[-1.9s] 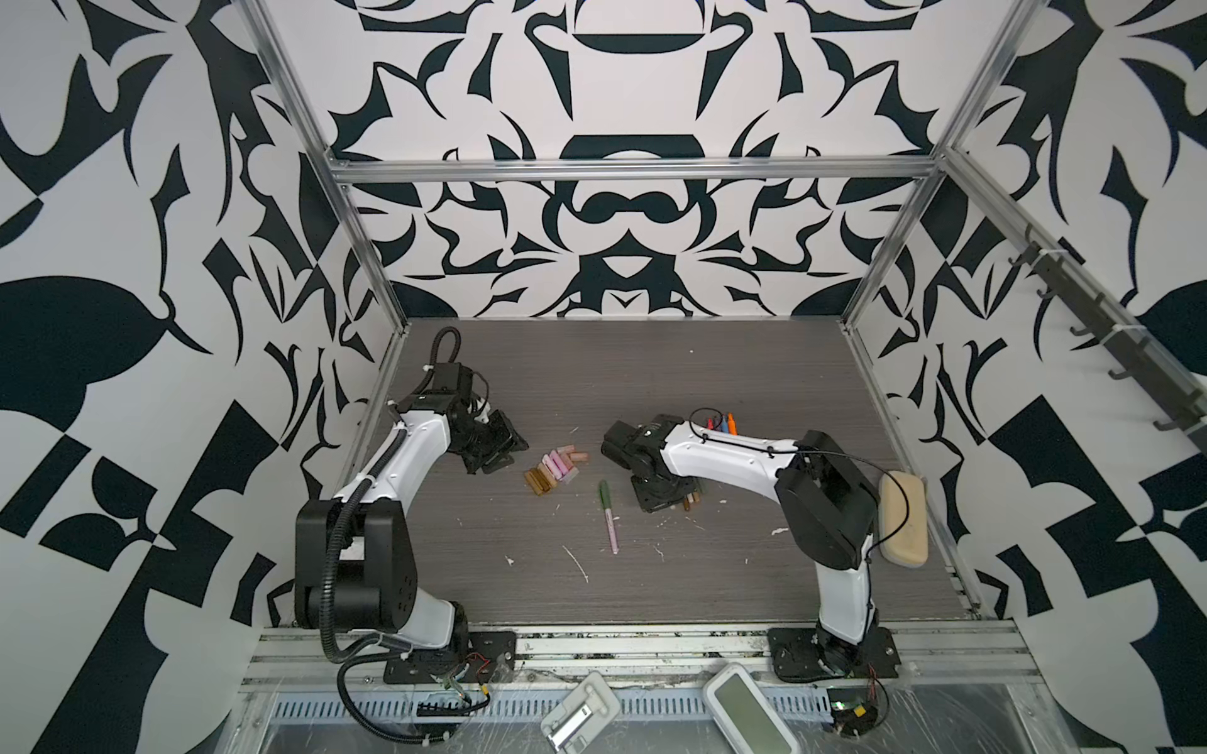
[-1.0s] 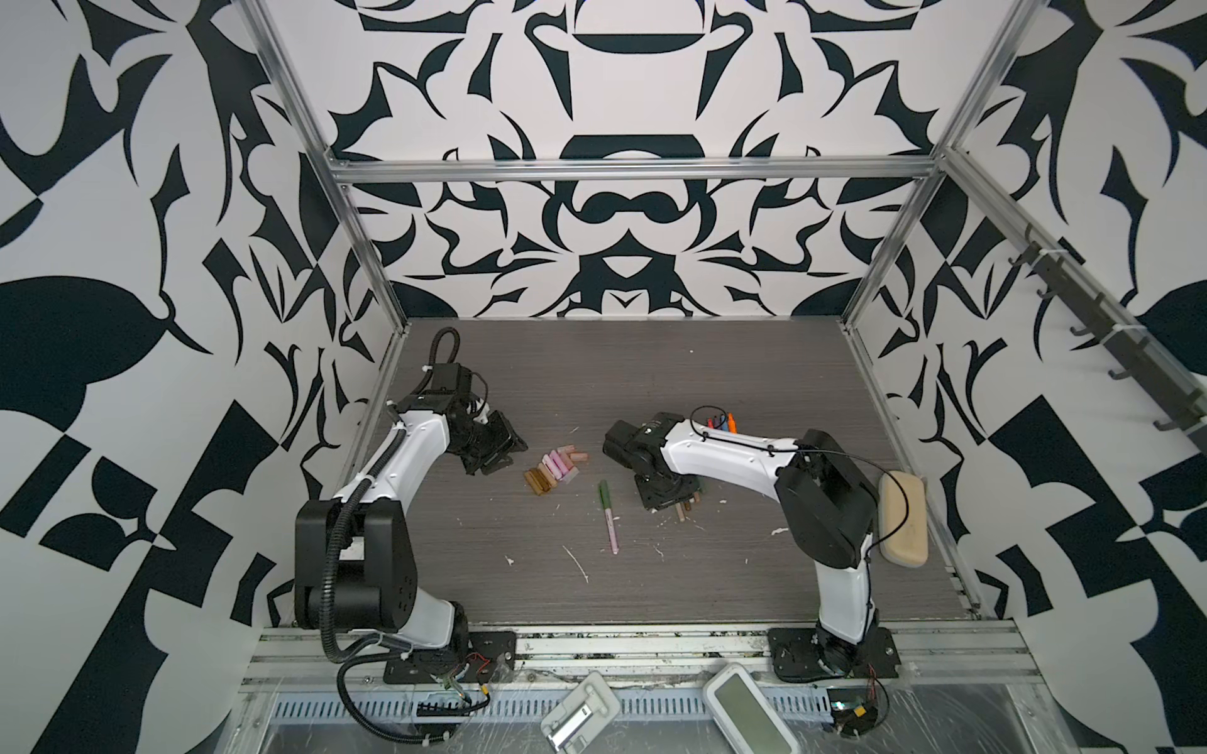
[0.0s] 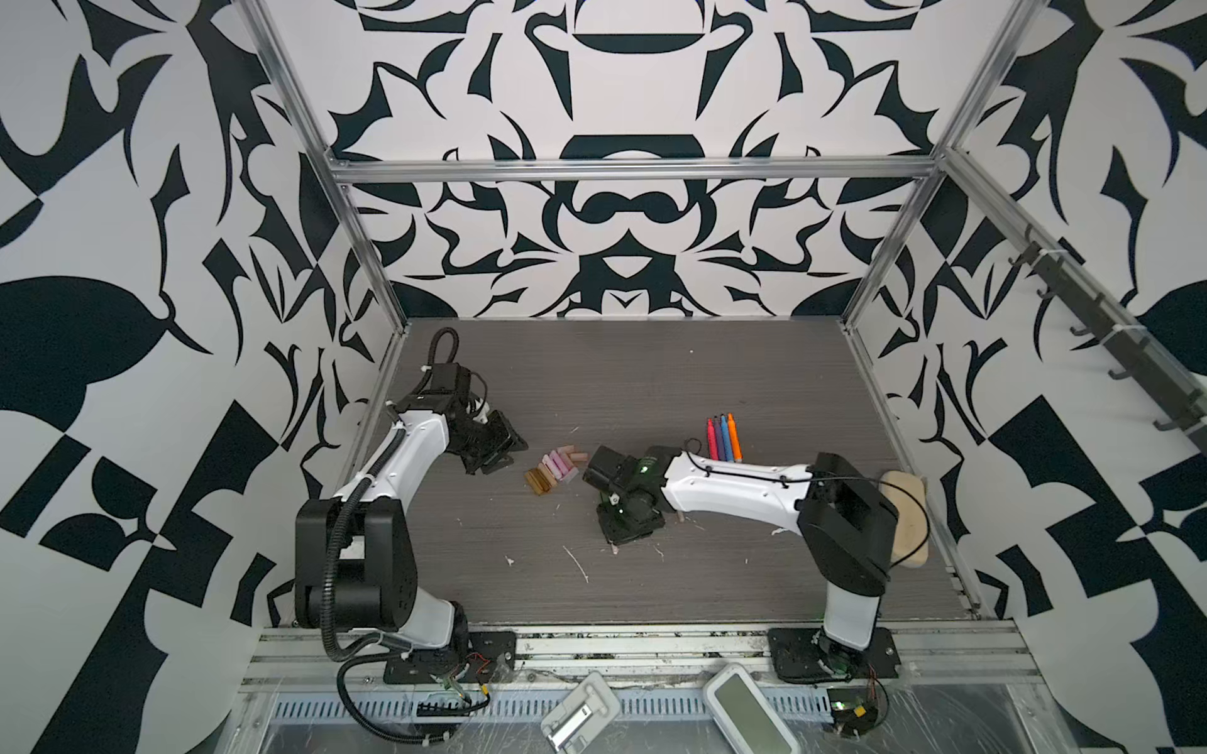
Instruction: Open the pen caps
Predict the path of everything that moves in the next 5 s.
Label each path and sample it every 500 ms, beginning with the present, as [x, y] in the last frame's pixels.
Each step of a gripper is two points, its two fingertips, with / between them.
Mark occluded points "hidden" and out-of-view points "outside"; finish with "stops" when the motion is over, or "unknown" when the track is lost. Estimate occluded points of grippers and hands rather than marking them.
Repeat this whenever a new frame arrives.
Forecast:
pink pen: [611, 522] hidden hidden hidden [619, 496] stops
robot's left gripper: [513, 459]/[526, 446] [513, 460]/[526, 447] [512, 463]/[526, 450] [541, 475]/[555, 461] [572, 485]/[588, 469] [592, 462]/[606, 446] [616, 462]/[621, 456] [621, 454]/[624, 451] [614, 461]/[618, 457] stops
robot's right gripper: [614, 536]/[623, 533] [613, 549]/[622, 545] [616, 550]/[622, 548] [629, 533]/[632, 532] [629, 526]/[632, 525] [621, 521]/[623, 520] [630, 519]/[633, 518] [645, 501]/[654, 499] [640, 487]/[651, 484] [626, 498]/[636, 495] [622, 504]/[631, 501]

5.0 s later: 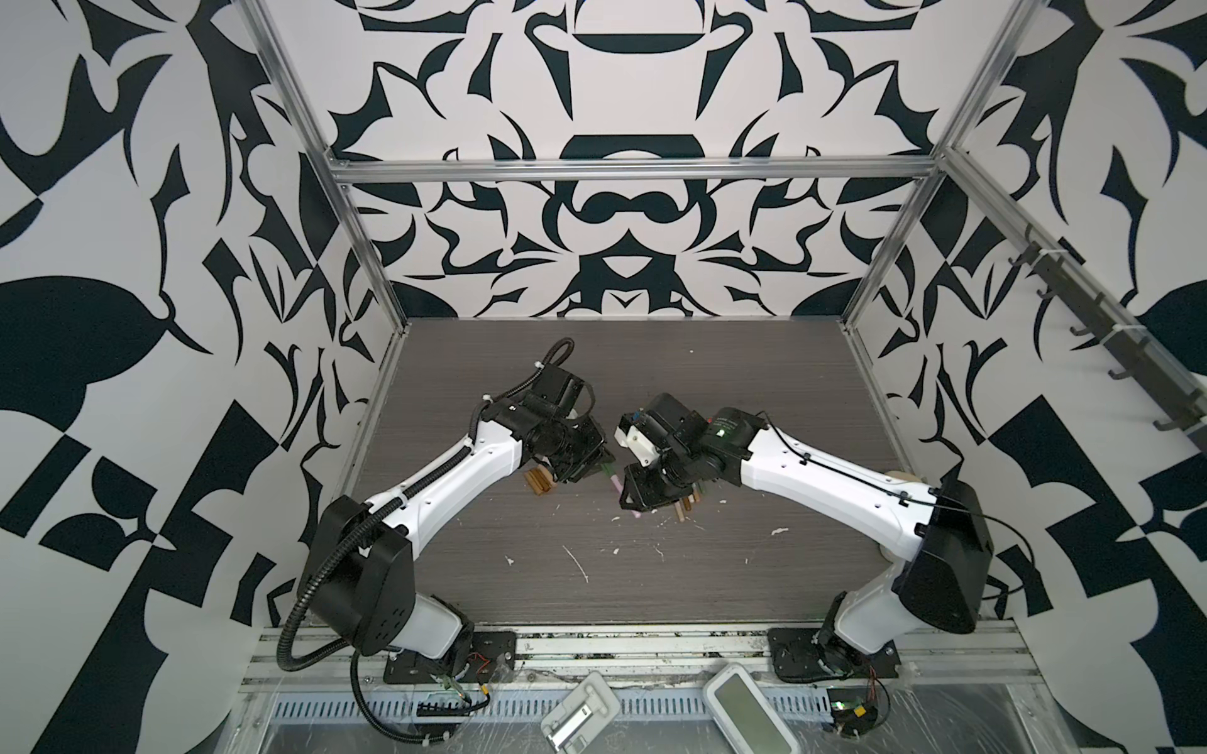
pink pen: [621, 490] [623, 488] [622, 484] [647, 516] stops
green pen cap: [609, 466] [613, 463] [613, 460] [564, 441] [534, 494] stops
robot's left gripper: [610, 465]/[614, 461] [615, 460]/[619, 456] [609, 456]/[613, 452] [569, 440]/[572, 436] [536, 494]/[540, 490] [529, 505]/[533, 501] [526, 501]/[530, 497] [518, 495]/[522, 491] [515, 496]/[526, 485] [518, 488]/[518, 487] [517, 505]/[517, 505]
robot's right gripper: [622, 504]/[632, 501] [624, 503]/[628, 502] [621, 505]/[625, 504] [652, 546]/[656, 544] stops

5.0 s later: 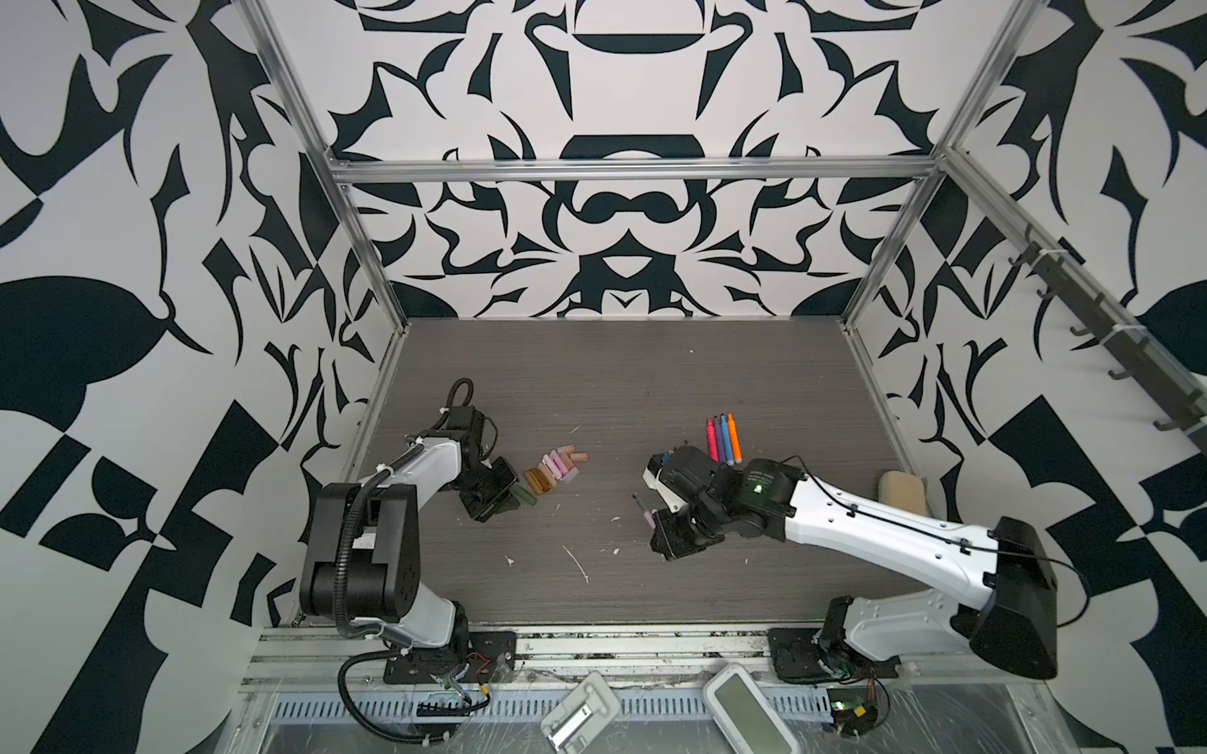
pink pen: [649, 518] [649, 518] [651, 518] [652, 518] [654, 518] [657, 513] [660, 496] hidden [660, 500] stops
robot's right gripper: [653, 546]/[657, 545] [653, 546]/[657, 545] [654, 546]/[658, 545] [654, 546]/[658, 545] [655, 546]/[659, 545] [667, 535]/[671, 534] [665, 507]/[669, 506] stops

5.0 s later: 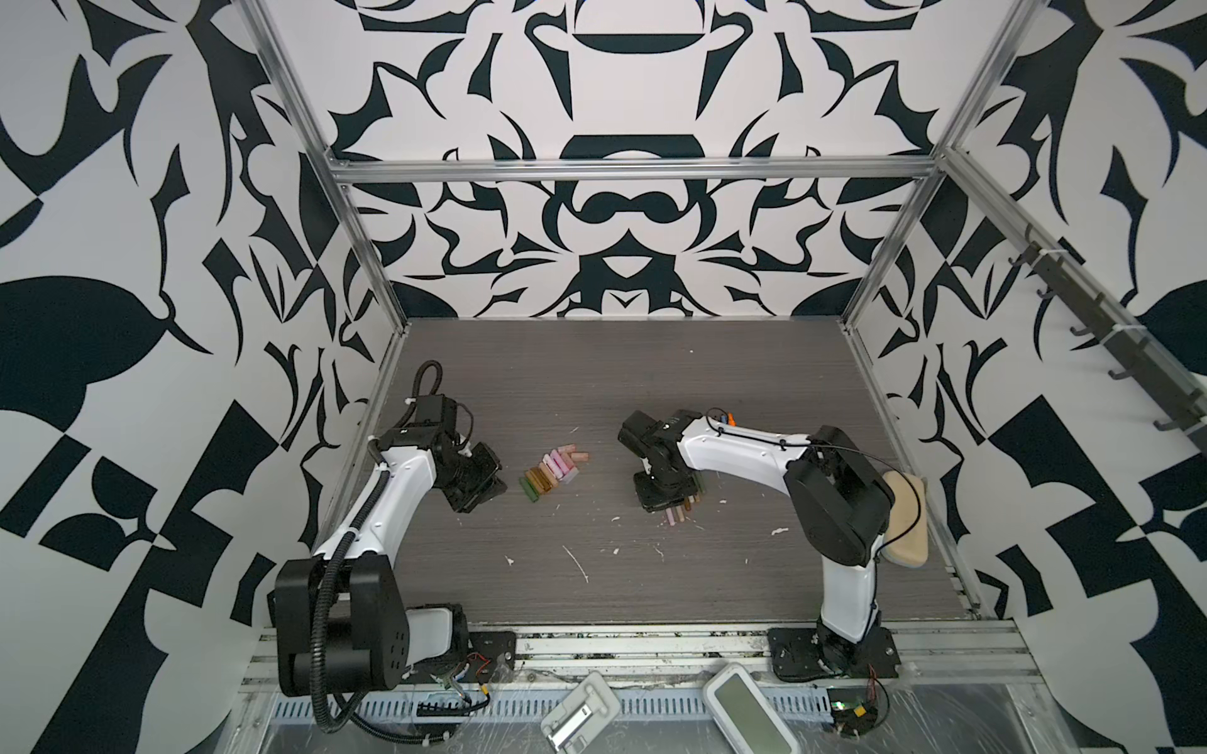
pink pen: [666, 498] [671, 498] [679, 496] [685, 494] [688, 492] stops
tan pen: [677, 496] [679, 496] [685, 492] [690, 490] [695, 486] stops
robot's left gripper: [504, 488]/[505, 487] [505, 489]/[505, 489] [505, 489]/[505, 488] [505, 489]/[505, 488] [505, 489]/[506, 488] [505, 489]/[506, 488] [506, 489]/[506, 488] [506, 489]/[506, 488] [482, 476]/[508, 446] [422, 486]/[466, 462] [422, 446]/[469, 431]
robot's right gripper: [657, 507]/[662, 505] [663, 503]/[668, 502] [670, 504]/[675, 503] [675, 502]/[680, 500] [674, 496]/[680, 494] [679, 491]/[684, 490] [682, 487]/[687, 487] [682, 487]/[687, 486] [673, 451]/[690, 448] [765, 459]/[817, 462] [789, 456]/[840, 466]

